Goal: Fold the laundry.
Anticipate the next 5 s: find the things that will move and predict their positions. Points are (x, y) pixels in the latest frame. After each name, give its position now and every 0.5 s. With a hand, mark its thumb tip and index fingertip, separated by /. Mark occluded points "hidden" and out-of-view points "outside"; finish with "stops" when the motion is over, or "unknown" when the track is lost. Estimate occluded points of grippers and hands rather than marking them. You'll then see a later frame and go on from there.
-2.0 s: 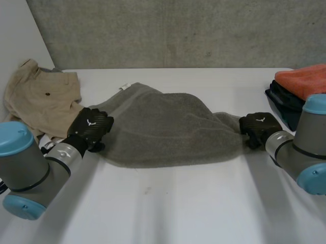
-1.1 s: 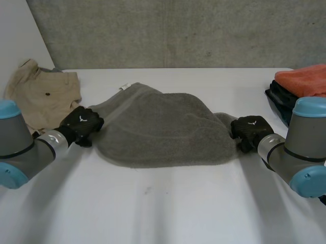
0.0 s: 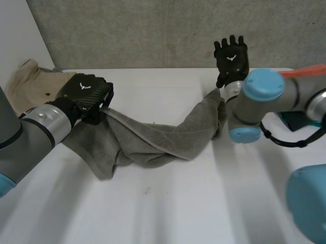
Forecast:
gray towel: (145, 139) (152, 127) (148, 132) (146, 129) (151, 110) (127, 88) (116, 99) (143, 142) (149, 146) stops
left robot hand: (98, 119)/(104, 108) (108, 101)/(114, 87) (104, 109)/(110, 97) (101, 104)/(106, 92) (100, 55)/(105, 46) (80, 22)/(85, 14) (69, 14)/(75, 5) (94, 98)/(100, 88) (100, 108)/(106, 96) (97, 105)/(103, 93) (93, 107)/(98, 95)
right robot hand: (219, 86)/(216, 43) (214, 170)/(200, 141) (192, 148)/(189, 132) (221, 105)/(215, 89) (244, 60)/(234, 37) (193, 125)/(187, 88) (186, 134)/(181, 108) (202, 116)/(186, 95) (221, 133)/(210, 106) (223, 135)/(219, 112) (239, 117)/(234, 106)

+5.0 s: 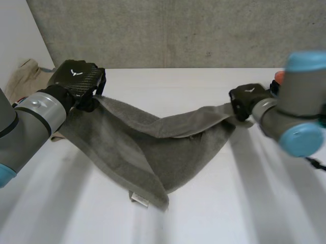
gray towel: (148, 144) (174, 155) (172, 154) (173, 154) (170, 148) (164, 133) (165, 116) (162, 111) (161, 118) (163, 129) (165, 136)
left robot hand: (93, 107)/(98, 95) (100, 136)/(105, 128) (100, 135)/(104, 127) (97, 136)/(102, 127) (95, 123)/(100, 114) (92, 107)/(96, 97) (87, 115)/(92, 105) (80, 129)/(85, 118) (71, 126)/(76, 115) (61, 111)/(67, 99) (54, 102)/(61, 89)
right robot hand: (239, 117)/(234, 106) (263, 140)/(245, 123) (257, 161)/(245, 149) (267, 159)/(252, 141) (271, 137)/(257, 120) (265, 105)/(257, 95) (259, 103)/(254, 91) (258, 105)/(254, 93) (268, 104)/(262, 92) (283, 99)/(275, 87) (293, 98)/(284, 85)

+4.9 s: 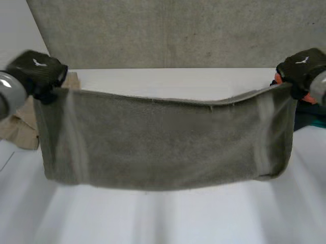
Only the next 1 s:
gray towel: (164, 138) (167, 127) (171, 116)
left robot hand: (52, 99)/(59, 86) (62, 113)/(68, 101) (72, 127)/(77, 116)
right robot hand: (294, 95)/(285, 82) (287, 109)/(279, 97) (280, 123)/(273, 112)

